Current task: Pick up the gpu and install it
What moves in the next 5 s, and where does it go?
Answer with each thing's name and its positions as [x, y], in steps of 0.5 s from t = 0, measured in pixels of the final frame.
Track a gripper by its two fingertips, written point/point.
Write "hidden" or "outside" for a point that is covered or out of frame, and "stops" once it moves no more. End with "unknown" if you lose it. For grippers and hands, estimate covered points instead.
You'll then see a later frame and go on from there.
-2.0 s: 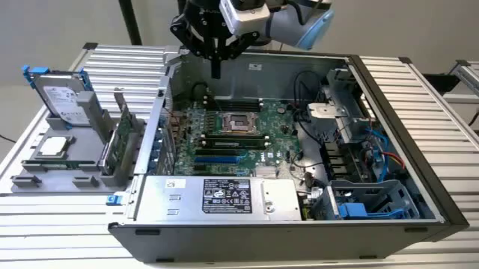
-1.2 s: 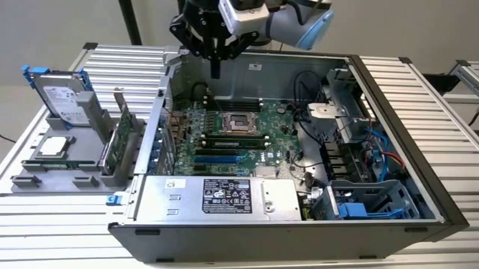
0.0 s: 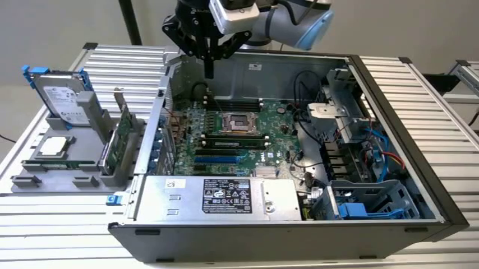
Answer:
gripper: [209, 76]/[209, 76] [206, 76]/[206, 76] [202, 76]/[202, 76] [198, 76]/[198, 76] [194, 76]/[194, 76] [190, 76]/[190, 76] [186, 76]/[186, 76] [183, 75]/[183, 75] [179, 75]/[179, 75] [176, 75]/[176, 75] [172, 75]/[172, 75]

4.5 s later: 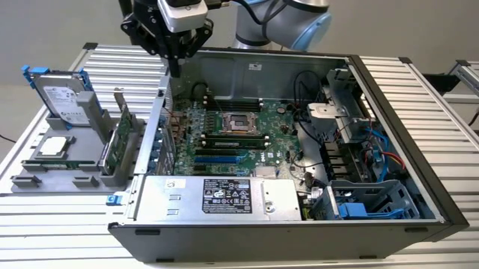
gripper: [176, 75]/[176, 75] [172, 75]/[172, 75] [169, 75]/[169, 75] [165, 75]/[165, 75] [161, 75]/[161, 75] [157, 75]/[157, 75] [153, 75]/[153, 75] [149, 75]/[149, 75] [145, 74]/[145, 74] [141, 74]/[141, 74] [135, 74]/[135, 74]

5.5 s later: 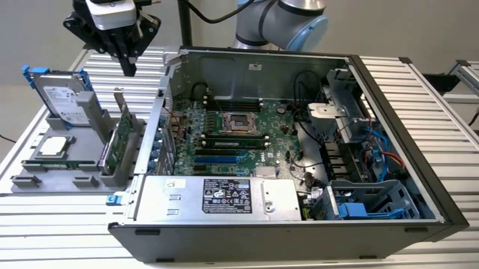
gripper: [130, 74]/[130, 74] [124, 74]/[124, 74] [119, 74]/[119, 74] [114, 74]/[114, 74] [108, 74]/[108, 74] [103, 73]/[103, 73] [99, 73]/[99, 73] [95, 73]/[95, 73] [92, 73]/[92, 73] [89, 73]/[89, 73] [87, 73]/[87, 73]

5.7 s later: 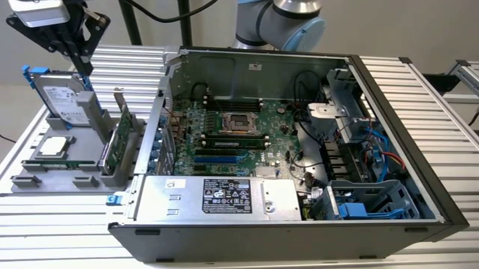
gripper: [86, 73]/[86, 73] [85, 75]/[85, 75] [84, 76]/[84, 76] [83, 77]/[83, 77] [82, 79]/[82, 79] [81, 81]/[81, 81] [79, 83]/[79, 83] [77, 84]/[77, 84] [74, 86]/[74, 86] stops

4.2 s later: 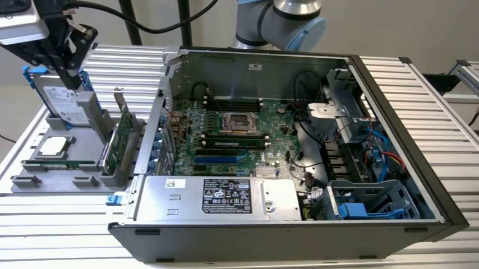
gripper: [74, 87]/[74, 87] [72, 88]/[72, 88] [72, 88]/[72, 88] [72, 89]/[72, 89] [72, 89]/[72, 89] [72, 89]/[72, 89] [72, 89]/[72, 89] [97, 84]/[38, 81] stops

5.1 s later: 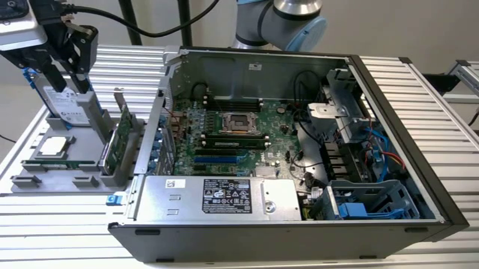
gripper: [98, 85]/[39, 82] [99, 86]/[40, 84] [99, 88]/[41, 85] [100, 89]/[42, 86] [101, 91]/[43, 88] [102, 93]/[44, 90] [103, 95]/[46, 92] [104, 96]/[47, 93] [105, 98]/[48, 95] stops

